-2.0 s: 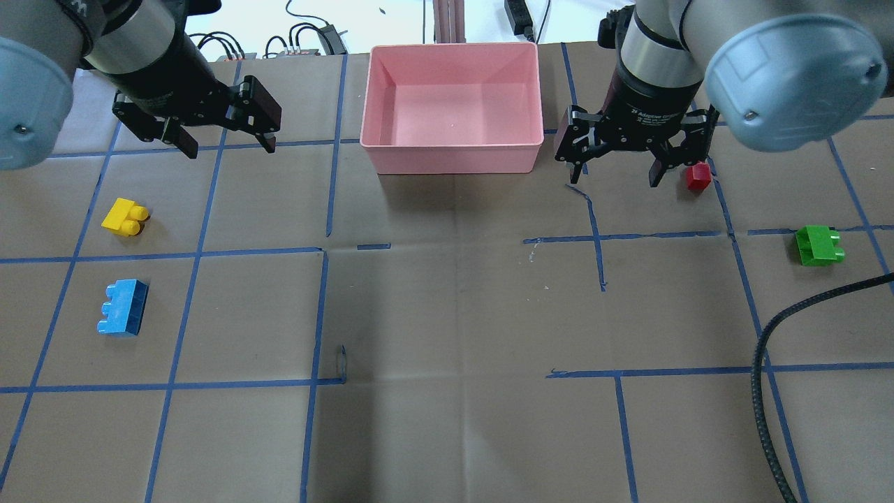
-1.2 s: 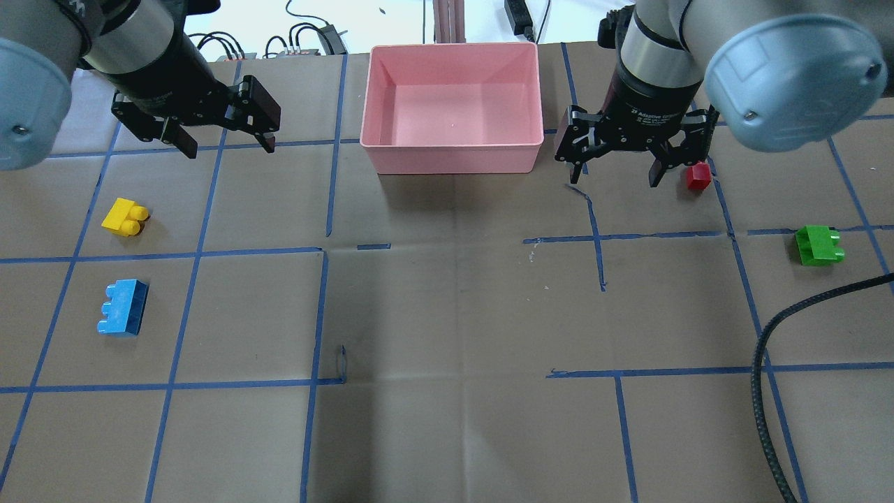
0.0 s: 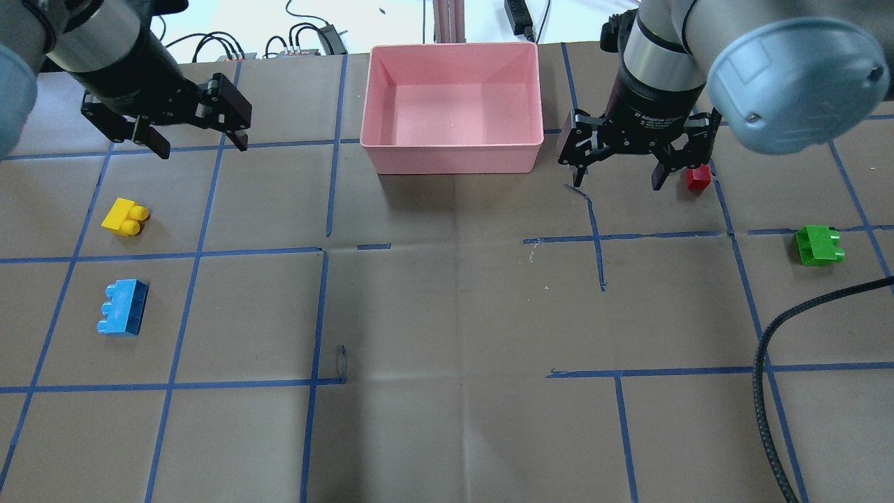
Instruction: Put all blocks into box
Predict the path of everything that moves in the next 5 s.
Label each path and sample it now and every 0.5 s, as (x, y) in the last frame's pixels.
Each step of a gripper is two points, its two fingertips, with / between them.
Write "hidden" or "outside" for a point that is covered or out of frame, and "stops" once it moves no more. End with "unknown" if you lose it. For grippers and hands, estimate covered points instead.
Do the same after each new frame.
blue block: (123, 307) (123, 307) (123, 307) (123, 307) (123, 307) (123, 307) (123, 307) (123, 307) (123, 307) (120, 306) (106, 287)
robot's left gripper: (129, 152)/(198, 145) (18, 185)/(85, 180) outside/(14, 243) outside/(44, 260) (43, 282)/(94, 274) (73, 292)/(121, 282) (91, 302)/(137, 292) (96, 305)/(141, 296) (102, 308)/(144, 299) (109, 308)/(140, 301) (99, 294)/(129, 288)
robot's right gripper: (600, 181)/(671, 183) (687, 174)/(760, 175) (772, 191)/(843, 193) (775, 214)/(840, 216) (777, 213)/(838, 217) (791, 204)/(849, 210) (807, 203)/(863, 210) (793, 219)/(846, 226) (797, 230)/(851, 234) (801, 238)/(854, 239) (797, 245)/(849, 247)

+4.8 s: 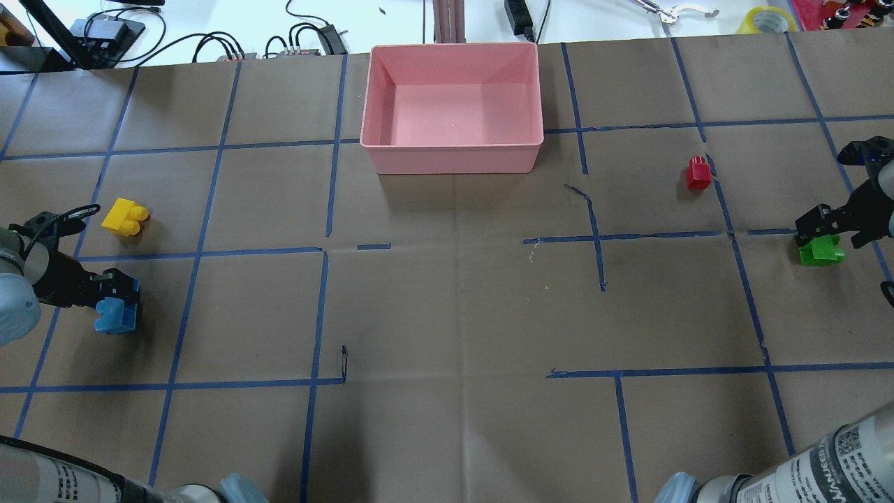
blue block: (117, 305) (93, 268) (69, 204) (142, 132) (289, 66) (384, 77) (417, 124) (420, 130) stops
green block: (820, 246) (820, 246) (820, 246) (837, 238) (872, 214) (871, 153) (781, 87) (659, 53) (518, 33) (464, 53) (474, 105)
robot's left gripper: (107, 305)/(137, 298) (84, 269)/(115, 263) (60, 201)/(93, 198) (122, 94)/(156, 95) (292, 54)/(326, 57) (380, 77)/(411, 80) (387, 81)/(430, 85) (339, 54)/(388, 57) (215, 59)/(267, 62) (120, 111)/(168, 116) (63, 170)/(104, 180)
robot's right gripper: (800, 243)/(852, 245) (796, 246)/(847, 248) (800, 247)/(841, 249) (816, 243)/(851, 244) (858, 214)/outside (842, 140)/(886, 146) (758, 79)/(800, 92) (620, 46)/(655, 64) (498, 19)/(525, 40) (450, 54)/(477, 73) (441, 39)/(482, 69)

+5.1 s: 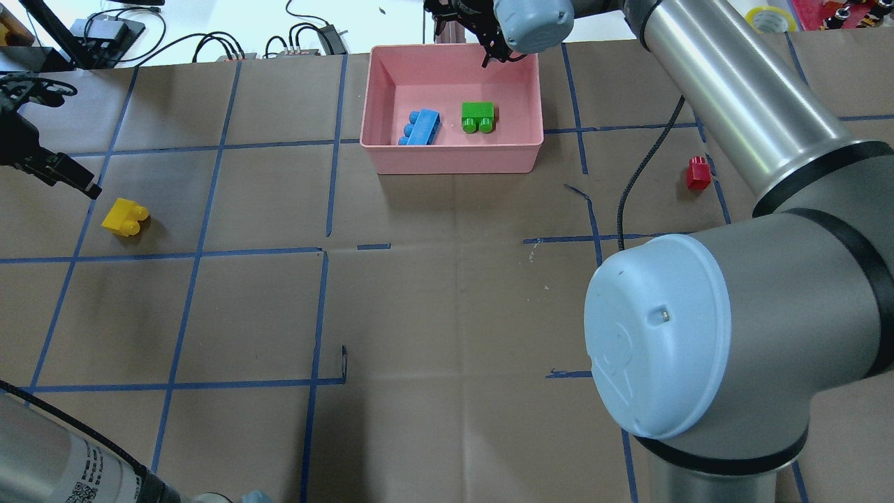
yellow block: (126, 217) (126, 217) (126, 217) (126, 217) (126, 217) (126, 217) (126, 217) (126, 217) (122, 214) (116, 206) (137, 134)
red block: (697, 173) (697, 173) (697, 173) (697, 173) (697, 173) (697, 173) (697, 173) (697, 173) (702, 172) (711, 157) (719, 126)
robot's left gripper: (59, 182)/(99, 193) (83, 215)/(120, 230) (95, 214)/(130, 231) (101, 197)/(136, 215) (117, 203)/(149, 221) (113, 213)/(146, 230) (109, 214)/(142, 231) (113, 211)/(140, 225) (115, 211)/(138, 222) (107, 190)/(130, 202) (137, 102)/(165, 113)
robot's right gripper: (445, 34)/(487, 64) (526, 19)/(577, 42) (649, 90)/(704, 104) (681, 153)/(734, 166) (684, 179)/(734, 188) (682, 178)/(732, 186) (679, 175)/(728, 183) (677, 174)/(724, 181) (690, 177)/(709, 180) (703, 152)/(722, 155) (699, 122)/(721, 125)

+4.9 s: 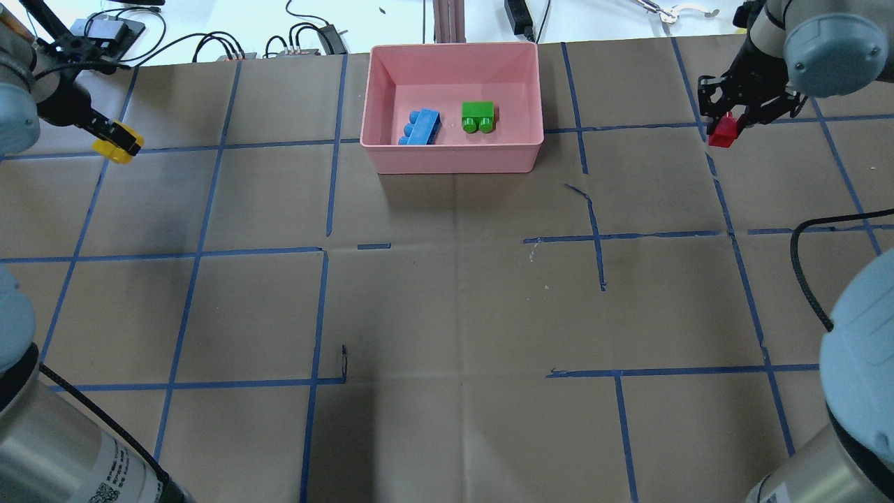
yellow block: (119, 142) (260, 74) (347, 76) (413, 84) (424, 99) stops
red block: (724, 130) (684, 96) (665, 85) (649, 73) (627, 58) (567, 56) (506, 55) (486, 63) (486, 115) (513, 145) (513, 145)
robot's left gripper: (127, 112)/(155, 123) (244, 72)/(274, 71) (361, 76)/(389, 67) (405, 82)/(435, 69) (381, 73)/(426, 57) (256, 68)/(309, 61) (182, 101)/(244, 102) (204, 121)/(270, 118) (197, 126)/(265, 125) (187, 127)/(256, 127) (188, 128)/(257, 128)
robot's right gripper: (703, 125)/(724, 129) (670, 99)/(692, 103) (649, 88)/(669, 96) (636, 70)/(655, 80) (626, 56)/(645, 66) (568, 56)/(586, 65) (500, 52)/(516, 63) (473, 60)/(489, 71) (464, 49)/(505, 74) (498, 20)/(551, 41) (559, 68)/(623, 70)

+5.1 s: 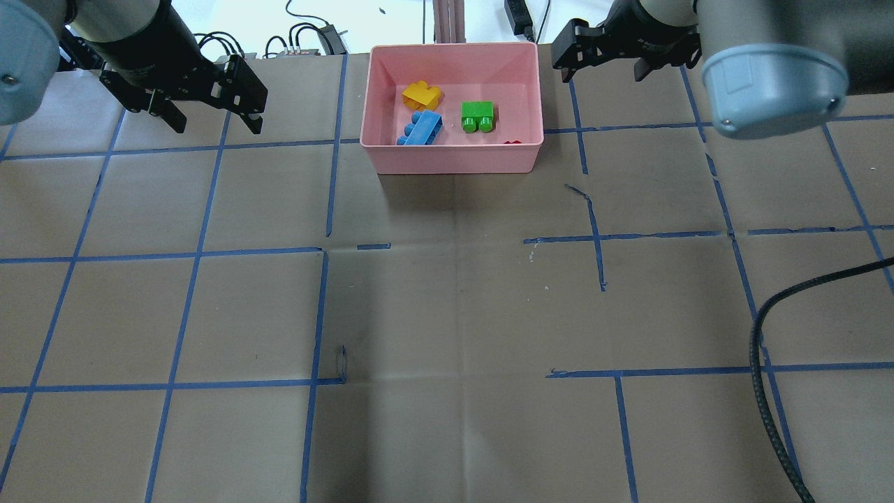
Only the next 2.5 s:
robot's right gripper: (565, 78)/(631, 78) (589, 137)/(660, 135) (603, 160)/(680, 157) (613, 187)/(692, 180) (614, 194)/(692, 187) (615, 195)/(692, 187)

